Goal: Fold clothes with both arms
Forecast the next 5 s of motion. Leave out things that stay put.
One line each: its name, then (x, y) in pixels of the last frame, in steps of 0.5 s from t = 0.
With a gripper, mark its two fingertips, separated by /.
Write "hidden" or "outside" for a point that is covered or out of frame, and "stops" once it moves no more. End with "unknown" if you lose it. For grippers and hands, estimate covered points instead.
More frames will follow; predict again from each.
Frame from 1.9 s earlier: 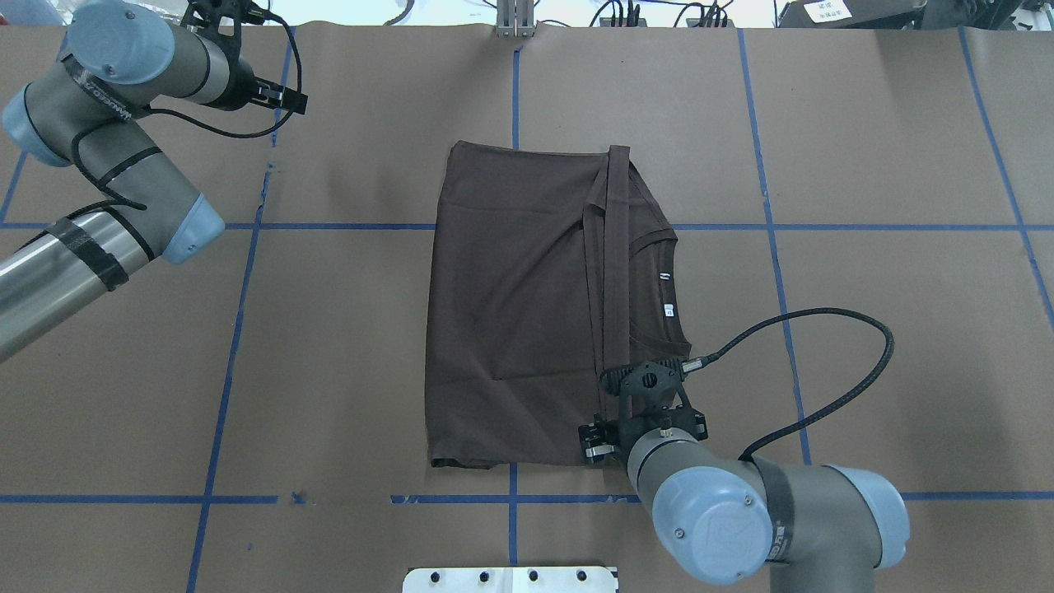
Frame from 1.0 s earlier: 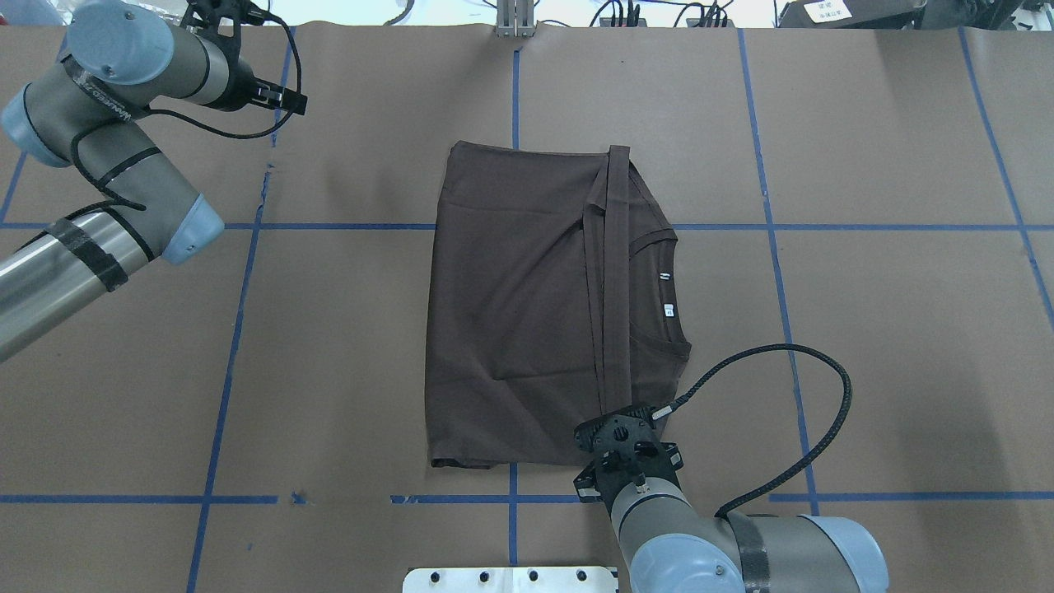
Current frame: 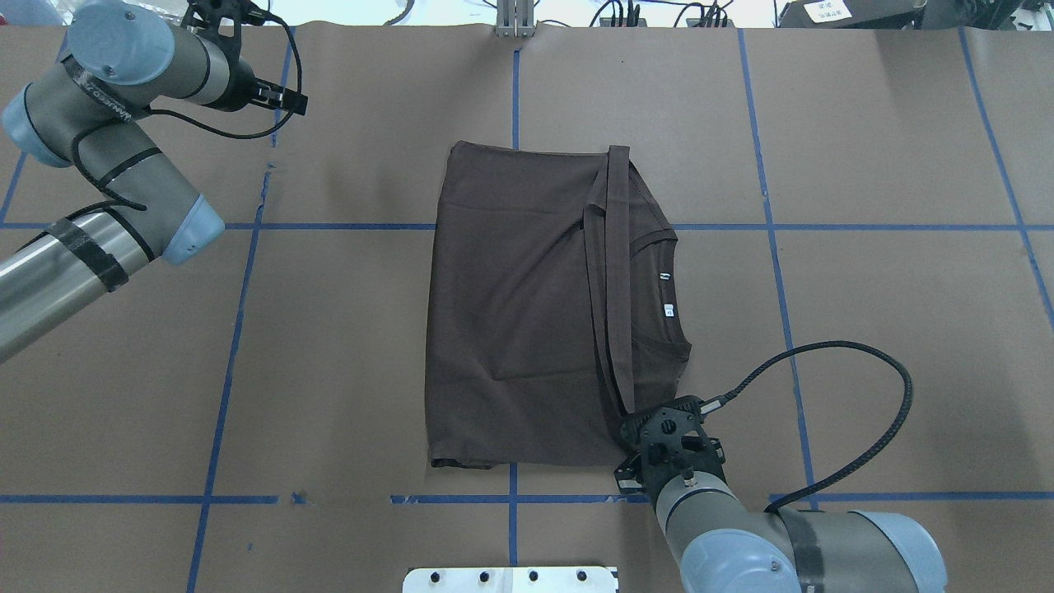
robot's left gripper: (248, 92)/(302, 107) (249, 93)/(304, 108) (250, 93)/(305, 108) (254, 96)/(308, 111) (256, 101)/(309, 116) (259, 105)/(312, 120) (260, 105)/(313, 120) (285, 122)/(338, 131) (348, 245)/(405, 241) (416, 402)/(470, 379) (439, 455)/(478, 433)
robot's right gripper: (652, 439)/(652, 439) (680, 448)/(681, 448) (655, 453)/(699, 446) (631, 412)/(696, 406) (613, 391)/(675, 381) (642, 387)/(704, 374) (696, 374)/(757, 358) (714, 356)/(780, 343) (715, 354)/(776, 357) (721, 342)/(775, 362) (721, 339)/(776, 360)

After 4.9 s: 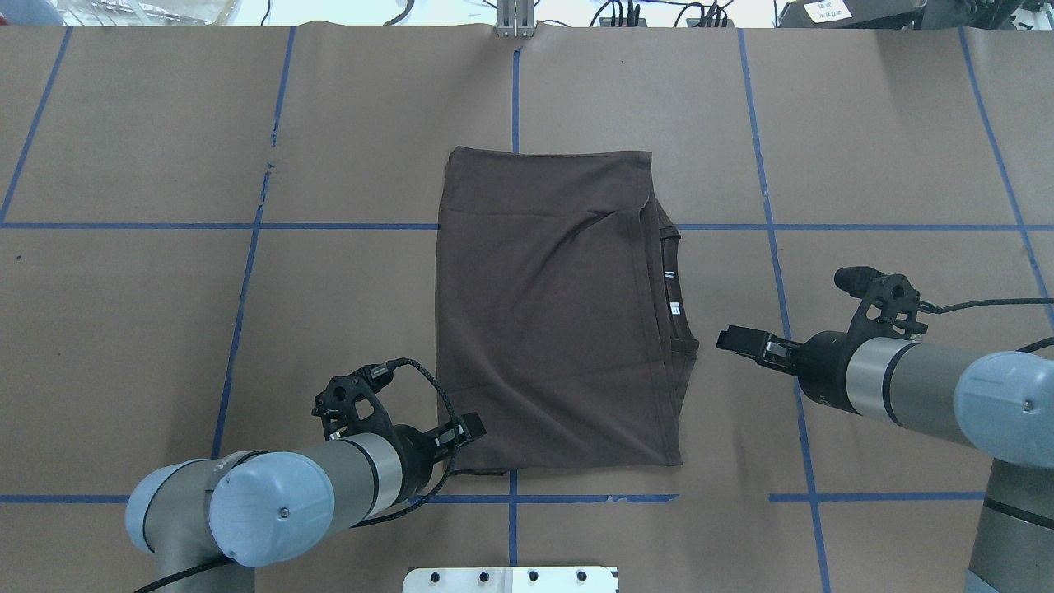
robot's left gripper: (438, 454)/(479, 431) (439, 456)/(476, 437) (438, 457)/(475, 438) (441, 461)/(478, 441) (443, 463)/(480, 444) (444, 466)/(480, 446) (450, 465)/(486, 446) (454, 463)/(486, 447) (470, 455)/(472, 454) stops
robot's right gripper: (721, 339)/(775, 360) (724, 339)/(778, 360) (726, 339)/(780, 360) (727, 338)/(782, 359) (729, 336)/(783, 356) (729, 335)/(783, 356) (729, 335)/(784, 356) (729, 335)/(783, 356) (728, 336)/(783, 356) (720, 329)/(771, 353) (679, 345)/(733, 375)

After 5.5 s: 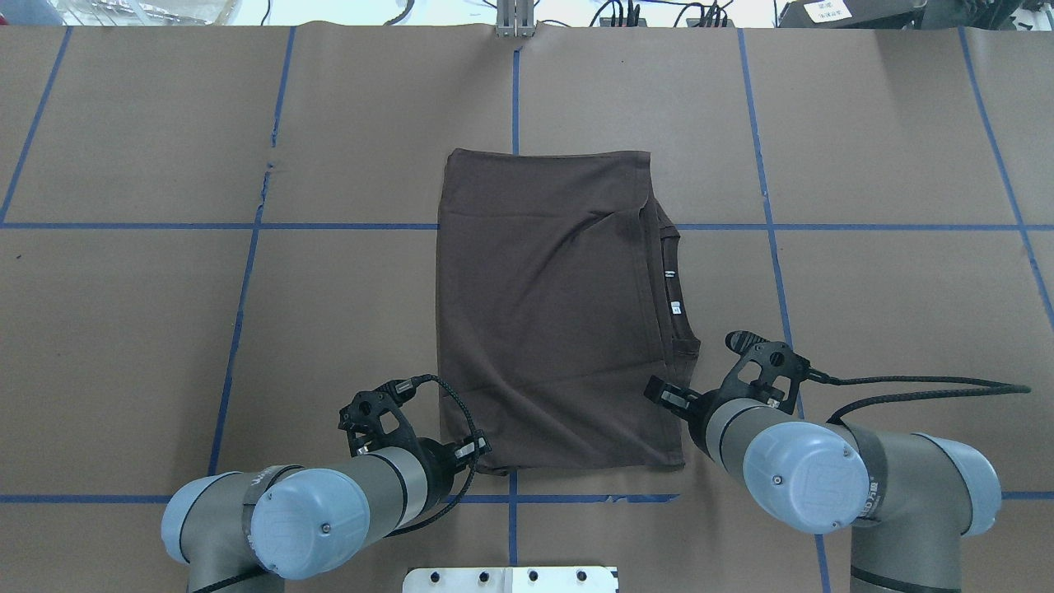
dark brown T-shirt: (558, 313) (558, 313) (558, 313) (558, 312) (557, 310) (554, 310) (541, 329) (539, 368) (535, 360) (535, 336) (538, 331)
robot's left gripper: (474, 449)/(476, 448) (472, 443)/(473, 442) (470, 442)/(471, 441) (468, 441)/(470, 440) (468, 439)/(470, 438) (467, 435)/(469, 434) (455, 440)/(457, 439) (421, 465)/(424, 464) (415, 397)/(417, 396) (439, 292)/(441, 291) (446, 255)/(447, 255)
robot's right gripper: (661, 388)/(715, 413) (655, 409)/(699, 427) (652, 414)/(690, 429) (652, 417)/(679, 428) (656, 421)/(660, 422) (654, 418)/(657, 419) (652, 414)/(655, 415) (665, 438)/(668, 439) (654, 407)/(658, 408) (636, 327)/(640, 329) (635, 298)/(638, 299)

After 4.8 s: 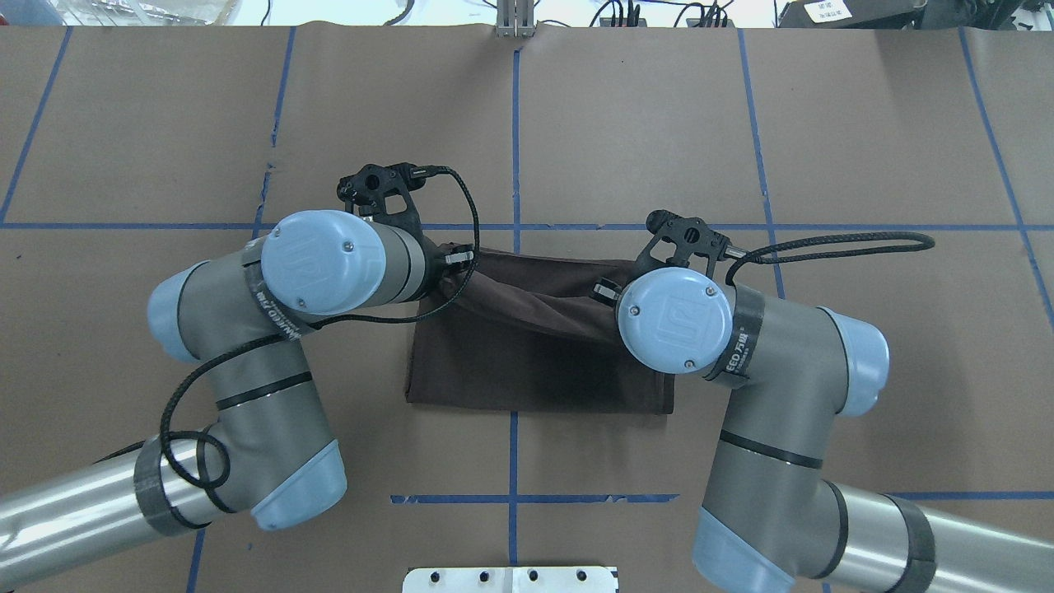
robot's left gripper: (446, 261)/(448, 261) (444, 254)/(446, 253) (407, 235)/(452, 237) (382, 228)/(441, 232) (379, 229)/(438, 233) stops
robot's right gripper: (636, 303)/(638, 305) (637, 294)/(640, 295) (600, 277)/(638, 288) (558, 306)/(620, 311) (571, 316)/(631, 313) (585, 298)/(644, 292) (587, 267)/(647, 261) (567, 287)/(630, 280) (595, 322)/(654, 307) (605, 329)/(663, 310) (619, 301)/(676, 283)

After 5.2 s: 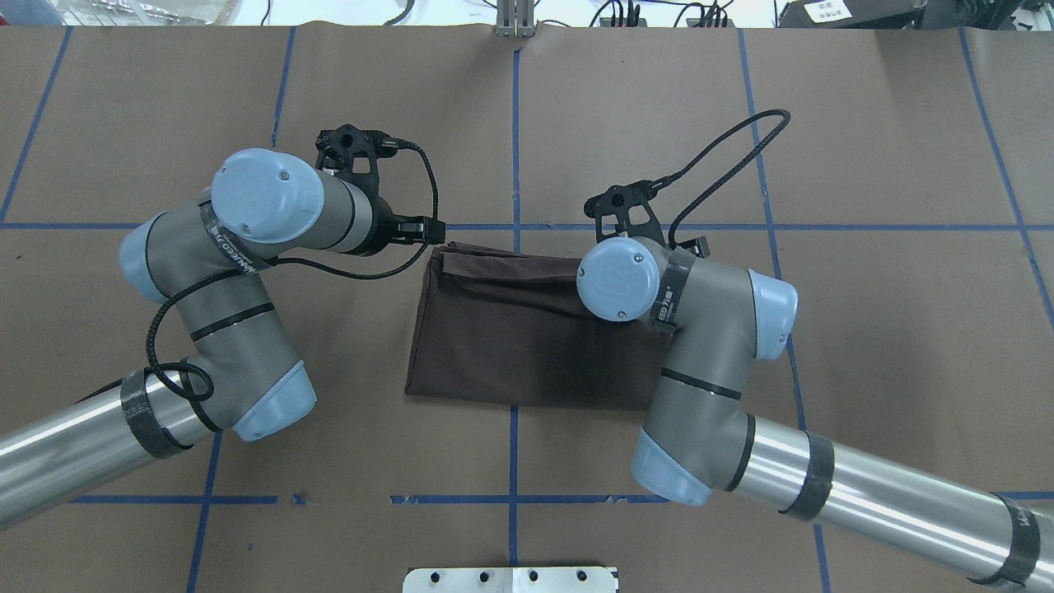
robot's left gripper: (376, 233)/(434, 236) (377, 235)/(436, 238) (392, 258)/(449, 262) (411, 296)/(468, 305) (418, 295)/(474, 304) (410, 253)/(466, 258) (386, 191)/(441, 194) (375, 162)/(431, 168) stops
robot's right gripper: (626, 271)/(683, 254) (642, 205)/(698, 194) (642, 167)/(702, 160) (649, 153)/(713, 146) (653, 154)/(718, 146) (658, 156)/(722, 148) (658, 157)/(722, 149) (641, 168)/(705, 161) (611, 241)/(674, 227) (608, 302)/(667, 281) (606, 312)/(647, 300)

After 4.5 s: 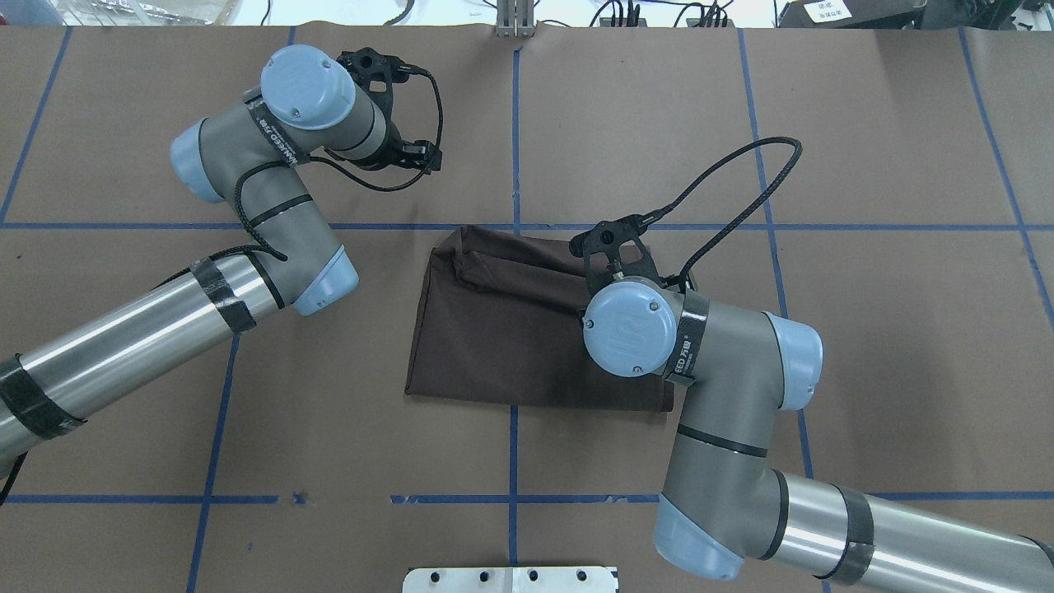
robot's left gripper: (374, 161)/(429, 168) (373, 162)/(428, 168) (369, 164)/(424, 170) (364, 167)/(419, 174) (364, 168)/(418, 174) (366, 166)/(420, 173) (377, 163)/(432, 169) (405, 187)/(462, 188) (298, 161)/(364, 179) (34, 102)/(103, 141) outside
robot's right gripper: (607, 303)/(667, 282) (606, 313)/(646, 302) (605, 325)/(643, 317) (612, 321)/(639, 315) (626, 301)/(637, 299) (635, 236)/(635, 236) (629, 195)/(641, 195) (657, 140)/(714, 139) (823, 118)/(889, 108) outside outside

